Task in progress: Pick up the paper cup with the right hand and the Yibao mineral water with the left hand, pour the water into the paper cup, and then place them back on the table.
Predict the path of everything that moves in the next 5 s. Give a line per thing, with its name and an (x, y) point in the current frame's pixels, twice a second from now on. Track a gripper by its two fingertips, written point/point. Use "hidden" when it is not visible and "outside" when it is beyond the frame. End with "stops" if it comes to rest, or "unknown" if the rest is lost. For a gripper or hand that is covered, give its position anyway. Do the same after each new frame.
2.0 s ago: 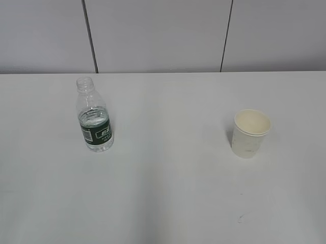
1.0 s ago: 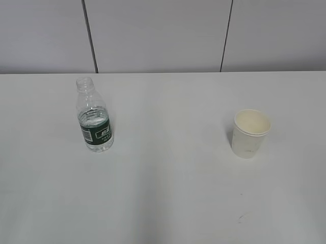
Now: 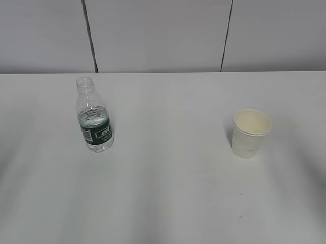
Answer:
robot's left gripper: outside outside outside outside outside outside outside/(4, 106) (4, 106)/(17, 110) stops
robot's right gripper: outside (312, 113)/outside (282, 131)/(313, 127) (271, 153)/(299, 149) (271, 152)/(299, 148) (271, 152)/(299, 148) (269, 149)/(297, 145) (254, 152)/(281, 147) (251, 145)/(277, 142) (241, 140)/(266, 137) (235, 137)/(260, 134)

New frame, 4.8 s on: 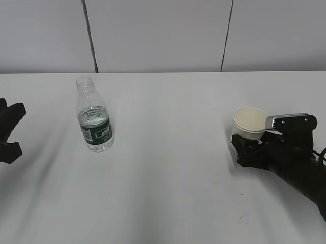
clear water bottle with green label: (95, 117) (95, 117) (95, 117) (95, 117) (95, 117) (95, 117) (95, 117) (94, 117) (95, 111) (96, 105) (93, 98)
white paper cup: (249, 130) (245, 126) (243, 125) (242, 125) (242, 125) (240, 125) (240, 125) (240, 125) (224, 130) (205, 136) (187, 135)
robot's left gripper: (5, 105)/(17, 108) (5, 105)/(17, 108) (8, 106)/(20, 110) (15, 115)/(27, 119) (33, 123)/(57, 133) (59, 133)/(80, 142) (78, 124)/(97, 133) (98, 118)/(116, 127) (103, 120)/(113, 125) (106, 114)/(116, 120) (102, 104)/(111, 112)
robot's right gripper: (236, 140)/(261, 137) (232, 134)/(256, 131) (230, 134)/(253, 131) (232, 135)/(251, 132) (232, 134)/(251, 132) (230, 135)/(248, 132) (230, 135)/(248, 132) (230, 135)/(248, 132) (220, 139)/(237, 134) (197, 150)/(211, 140) (182, 149)/(193, 138)

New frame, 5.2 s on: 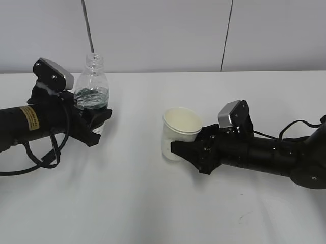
clear water bottle with green label: (92, 96) (86, 93) (87, 91) (88, 90) (88, 91) (86, 91) stops
white paper cup: (181, 134) (149, 142) (145, 140) stops
robot's left gripper: (98, 103)/(108, 112) (89, 101)/(99, 110) (80, 93)/(88, 105) (85, 89)/(91, 103) (83, 89)/(86, 105) (81, 88)/(82, 103) (78, 86)/(78, 102) (76, 84)/(76, 100) (77, 83)/(76, 99) stops
robot's right gripper: (175, 147)/(185, 136) (145, 155)/(155, 142) (139, 151)/(150, 138) (141, 153)/(151, 140) stops

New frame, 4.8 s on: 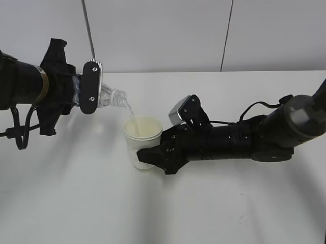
clear water bottle with green label: (84, 91) (84, 91) (83, 91) (83, 91) (83, 91) (83, 91) (83, 92) (88, 93) (90, 91) (92, 86) (84, 81)
robot's left gripper: (76, 81)/(75, 97) (76, 81)/(74, 96) (75, 80)/(73, 95) (75, 79)/(73, 95) (75, 79)/(73, 94) (75, 78)/(73, 93) (75, 78)/(73, 93) (83, 79)/(79, 94) (81, 78)/(79, 94) (83, 81)/(87, 97) (79, 84)/(91, 95)

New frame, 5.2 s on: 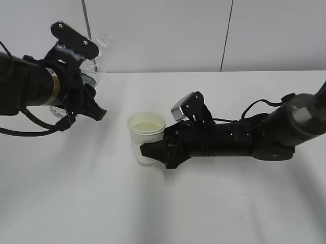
clear water bottle with green label: (81, 79) (69, 74) (57, 72) (60, 79) (66, 81) (64, 81) stops
white paper cup: (147, 137) (148, 134) (148, 128) (152, 121) (169, 108) (199, 96) (210, 93) (217, 95) (221, 98) stops
robot's left gripper: (79, 85)/(91, 94) (65, 83)/(79, 88) (55, 84)/(70, 88) (60, 89)/(74, 91) (64, 90)/(78, 92) (62, 89)/(76, 91) stops
robot's right gripper: (144, 150)/(155, 138) (145, 147)/(156, 135) (144, 139)/(156, 129) (146, 133)/(159, 124) (162, 117)/(176, 111) (194, 105)/(208, 100) (203, 101)/(217, 96) (209, 103)/(225, 99) (213, 108)/(228, 105) (212, 108)/(228, 106) (210, 111)/(230, 108)

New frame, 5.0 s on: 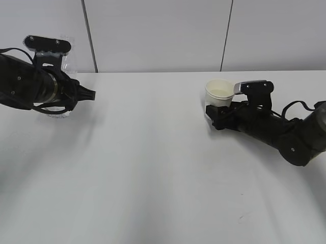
clear water bottle with green label: (63, 80) (63, 80) (66, 80) (75, 68) (90, 72) (106, 76) (124, 80) (123, 71) (110, 69) (99, 67) (98, 79)
robot's left gripper: (61, 89)/(74, 91) (61, 89)/(74, 91) (64, 90)/(78, 92) (74, 77)/(87, 79) (88, 84)/(100, 86) (107, 86)/(118, 89) (124, 92)/(134, 97) (131, 78)/(139, 81) (117, 80)/(126, 83) (103, 71)/(112, 74) (106, 86)/(114, 89)
robot's right gripper: (210, 110)/(230, 107) (213, 117)/(233, 114) (219, 111)/(240, 107) (226, 111)/(247, 106) (232, 120)/(249, 116) (232, 120)/(248, 116) (231, 117)/(248, 113) (231, 117)/(248, 113) (231, 113)/(247, 109) stops

